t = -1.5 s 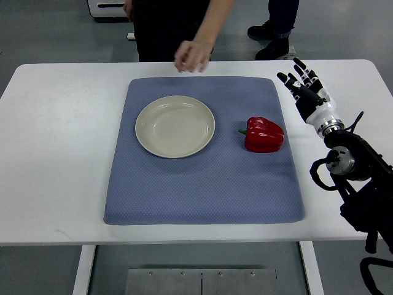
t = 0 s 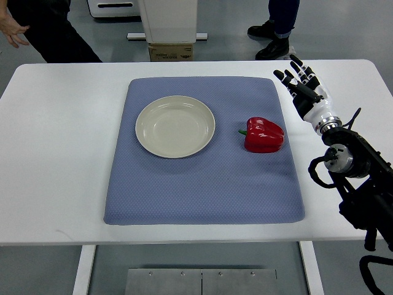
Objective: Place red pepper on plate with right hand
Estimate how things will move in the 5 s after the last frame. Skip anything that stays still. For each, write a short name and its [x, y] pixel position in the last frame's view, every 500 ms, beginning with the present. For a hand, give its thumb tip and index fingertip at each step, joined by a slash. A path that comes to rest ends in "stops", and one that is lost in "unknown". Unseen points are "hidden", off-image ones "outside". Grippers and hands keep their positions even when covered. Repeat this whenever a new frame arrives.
red bell pepper: [263, 135] [263, 135] [263, 135] [263, 135] [263, 135] [263, 135] [263, 135] [264, 130] [265, 123] [265, 116] [243, 95]
right robot hand: [289, 86]/[274, 72] [287, 87]/[272, 73] [284, 88]/[269, 75] [277, 91]/[268, 72] [262, 98]/[266, 66] [254, 114]/[259, 76] [251, 137]/[248, 97] [251, 143]/[247, 103] [255, 135]/[252, 99] [258, 128]/[256, 95] [237, 107]/[235, 74]
human hand on the right: [29, 27]/[29, 44] [18, 18]/[18, 29] [23, 1]/[22, 7] [14, 2]/[15, 9] outside outside outside outside outside outside outside

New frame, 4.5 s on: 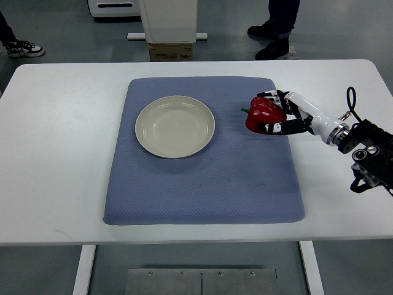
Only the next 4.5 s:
red bell pepper: [265, 116] [243, 95] [200, 97] [186, 112] [181, 122] [179, 128] [182, 141] stops
right robot hand: [259, 128]/[257, 95] [236, 106]/[234, 73] [193, 109]/[190, 76] [180, 125]/[174, 92] [174, 134]/[168, 102] [172, 140]/[165, 107] [176, 146]/[165, 107] [176, 120]/[172, 78] [213, 88]/[224, 55] [254, 82]/[274, 60]

